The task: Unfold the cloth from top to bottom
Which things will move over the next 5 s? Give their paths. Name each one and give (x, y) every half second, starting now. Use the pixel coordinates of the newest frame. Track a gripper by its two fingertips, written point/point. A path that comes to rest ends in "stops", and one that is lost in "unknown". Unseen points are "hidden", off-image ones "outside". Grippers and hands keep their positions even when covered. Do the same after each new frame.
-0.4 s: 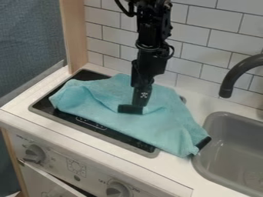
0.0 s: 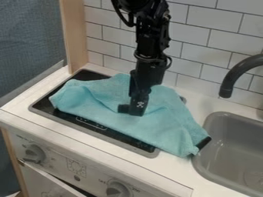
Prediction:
turquoise cloth: (136, 112) (136, 112) (136, 112) (136, 112) (136, 112) (136, 111) (136, 111) (135, 112) (131, 117) (129, 120) (129, 121)
black robot gripper: (136, 115)/(137, 102) (132, 116)/(135, 103) (129, 116)/(132, 103) (126, 115)/(130, 105) (126, 114)/(129, 107) (127, 110)/(129, 106) (120, 108)/(122, 104) (99, 120)/(101, 116) (80, 135)/(83, 131) (72, 146)/(76, 140) (73, 152)/(79, 141)

